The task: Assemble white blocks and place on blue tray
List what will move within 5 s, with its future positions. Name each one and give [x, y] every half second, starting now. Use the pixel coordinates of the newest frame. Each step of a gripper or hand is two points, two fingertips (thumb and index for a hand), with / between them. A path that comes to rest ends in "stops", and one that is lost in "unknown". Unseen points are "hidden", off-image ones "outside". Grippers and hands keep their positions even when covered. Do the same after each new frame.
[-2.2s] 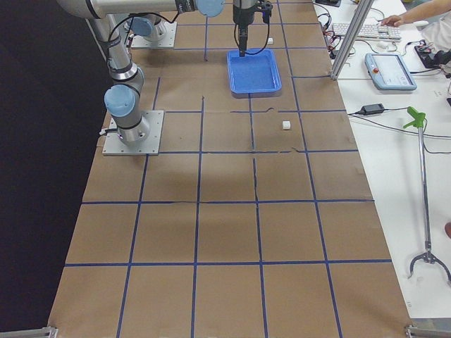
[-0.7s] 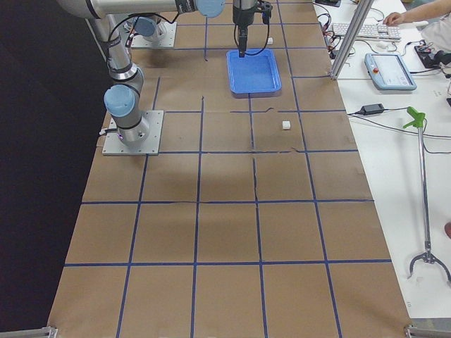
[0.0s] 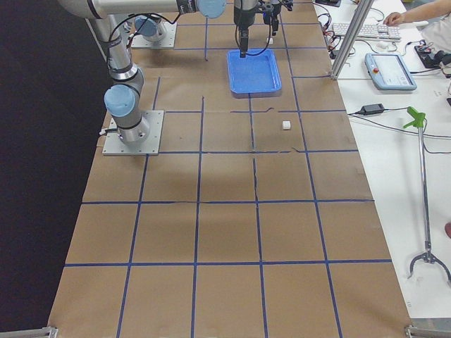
small white block: [271, 41] hidden hidden hidden [264, 51] [258, 58] [252, 65] [251, 67] stops
left gripper: [242, 58]/[244, 52] [248, 63]/[257, 60] [253, 67]/[271, 67] [261, 76]/[285, 79] [279, 97]/[298, 100] [285, 115]/[300, 117] [282, 123]/[294, 125] [283, 124]/[292, 125] [283, 125]/[290, 125] [283, 116]/[289, 116] [282, 105]/[289, 105]
right gripper: [272, 30]/[275, 36] outside outside outside [261, 52]/[268, 50] [255, 59]/[262, 58] [248, 62]/[257, 62] [245, 58]/[258, 58] [243, 53]/[260, 53] [242, 38]/[255, 37] [240, 20]/[246, 17]

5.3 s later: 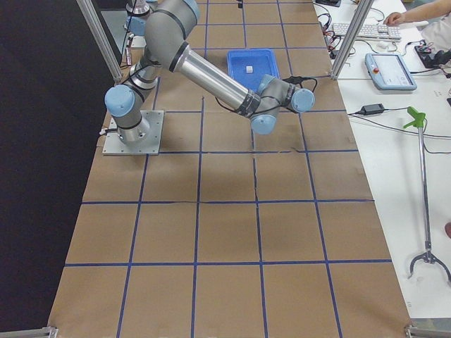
left gripper: [282, 97]/[288, 97] [267, 85]/[273, 85] [252, 73]/[258, 73] [246, 68]/[252, 68] stops

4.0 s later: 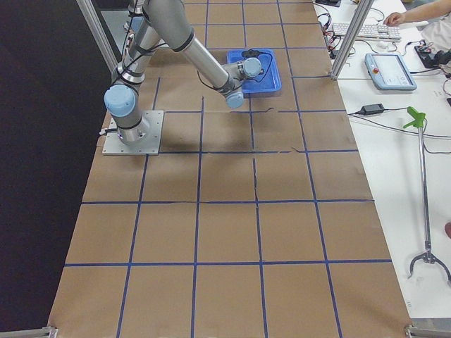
left gripper: [247, 69]/[252, 69] [247, 69]/[252, 69] [247, 70]/[252, 70] [247, 70]/[252, 70] [247, 70]/[252, 70] [247, 70]/[252, 70] [247, 69]/[257, 71] [248, 69]/[262, 72] [248, 68]/[266, 72] [249, 63]/[264, 72] [250, 59]/[263, 71]
human hand: [390, 25]/[384, 23] [390, 25]/[384, 23] [390, 25]/[384, 23] [390, 25]/[384, 23] [390, 25]/[384, 23] [390, 25]/[384, 23] [391, 23]/[386, 21] [393, 20]/[389, 19] stops

